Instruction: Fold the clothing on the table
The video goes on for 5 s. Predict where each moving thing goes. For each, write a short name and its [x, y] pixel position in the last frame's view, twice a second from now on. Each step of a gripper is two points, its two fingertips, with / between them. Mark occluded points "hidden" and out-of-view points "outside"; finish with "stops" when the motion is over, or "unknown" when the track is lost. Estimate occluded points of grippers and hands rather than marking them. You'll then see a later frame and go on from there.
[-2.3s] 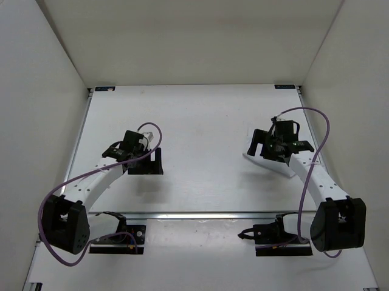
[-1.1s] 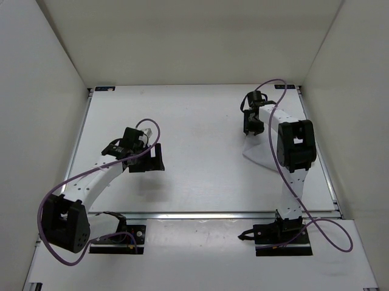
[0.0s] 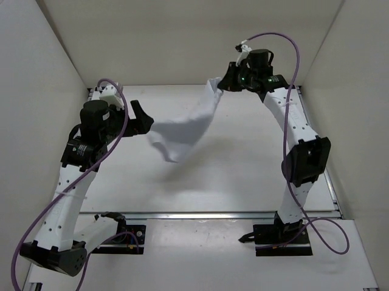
white cloth garment: [187, 126] [203, 134] [220, 143] [231, 149] [231, 147] [228, 142] [204, 112] [202, 140] [202, 165] [197, 155] [197, 155]
robot's left gripper: [134, 118]/[156, 115] [169, 136]/[187, 135] [217, 139]/[231, 148] [230, 134]/[243, 143] [234, 136]/[243, 141] [228, 126]/[228, 126] [175, 77]/[175, 77] [156, 100]/[156, 100] [171, 128]/[173, 128] [166, 108]/[185, 109] [152, 121]/[168, 119]
robot's right gripper: [217, 88]/[218, 88] [226, 126]/[226, 126] [233, 125]/[233, 125] [234, 126]/[234, 126] [237, 123]/[237, 123] [240, 113]/[240, 113] [251, 88]/[251, 88] [248, 104]/[248, 104] [228, 129]/[229, 130] [237, 106]/[250, 109] [212, 123]/[226, 123]

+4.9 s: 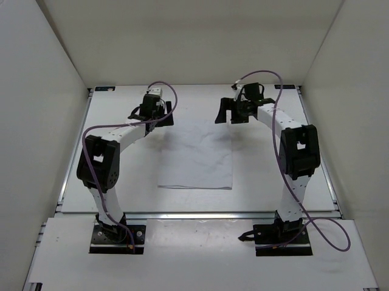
white cloth garment: [197, 155] [197, 155] [197, 155] [197, 155] [198, 153] [208, 136] [206, 116] [200, 165] [196, 170] stops
robot's left gripper: [153, 121]/[171, 120] [159, 124]/[174, 123] [164, 127]/[177, 126] [164, 125]/[177, 123] [172, 122]/[175, 122] [176, 107]/[176, 107] [171, 91]/[171, 91] [164, 150]/[164, 150] [162, 162]/[162, 162] [152, 146]/[169, 146] [170, 158]/[170, 158]
robot's right gripper: [217, 122]/[231, 122] [223, 120]/[237, 122] [219, 124]/[231, 125] [223, 123]/[229, 124] [226, 124]/[226, 124] [233, 97]/[233, 97] [243, 106]/[243, 106] [235, 156]/[235, 156] [226, 151]/[227, 150] [224, 147]/[233, 147] [228, 161]/[228, 161]

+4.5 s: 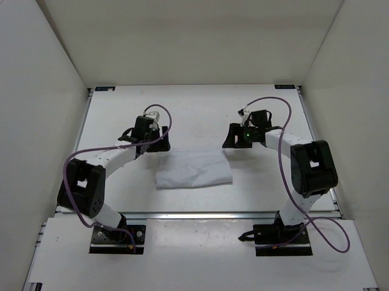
white cloth garment: [194, 169] [194, 169] [195, 169] [196, 169] [196, 169] [198, 168] [199, 166] [203, 159] [206, 151] stops
robot's left gripper: [152, 147]/[170, 147] [169, 157]/[169, 157] [172, 177]/[172, 177] [169, 176]/[170, 176] [164, 166]/[166, 167] [162, 170]/[168, 171] [173, 166]/[173, 166] [182, 164]/[183, 164] [188, 162]/[188, 162] [183, 161]/[183, 161] [204, 143]/[204, 143]
robot's right gripper: [224, 147]/[233, 147] [228, 161]/[228, 161] [225, 165]/[225, 165] [222, 169]/[228, 169] [223, 166]/[231, 167] [227, 166]/[233, 166] [224, 165]/[224, 165] [234, 140]/[235, 140] [217, 134]/[218, 134] [216, 135]/[216, 135] [219, 138]/[220, 138]

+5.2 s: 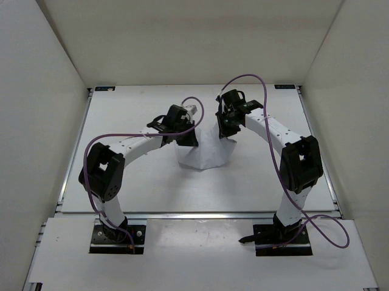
white cloth garment: [205, 149] [201, 149] [202, 147] [205, 137] [198, 136] [192, 139] [195, 141] [202, 141] [207, 141] [199, 143] [192, 143]
robot's left gripper: [196, 144]/[197, 144] [162, 153]/[171, 151] [193, 131]/[193, 131] [199, 159]/[199, 159] [203, 159]/[203, 159] [180, 139]/[180, 139] [174, 158]/[174, 158] [194, 160]/[194, 160] [185, 158]/[185, 158] [179, 166]/[179, 166] [187, 162]/[187, 162]
robot's right gripper: [221, 137]/[222, 137] [225, 138]/[226, 138] [225, 136]/[226, 136] [219, 127]/[220, 127] [201, 123]/[201, 123] [209, 126]/[209, 126] [215, 131]/[216, 131] [215, 126]/[216, 125] [217, 127]/[218, 127] [206, 128]/[207, 128] [189, 138]/[189, 137]

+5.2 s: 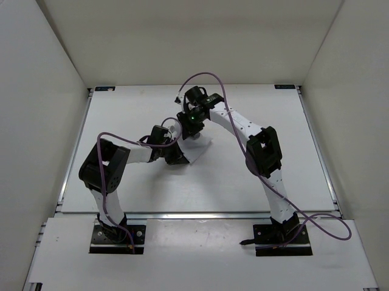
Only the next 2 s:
robot's left gripper: [187, 162]/[187, 162] [182, 161]/[182, 161] [178, 142]/[178, 142] [181, 141]/[181, 141] [176, 144]/[179, 142]
robot's right gripper: [184, 140]/[187, 138] [194, 133]/[199, 132] [199, 143]/[199, 143] [194, 158]/[194, 158] [229, 114]/[237, 113]

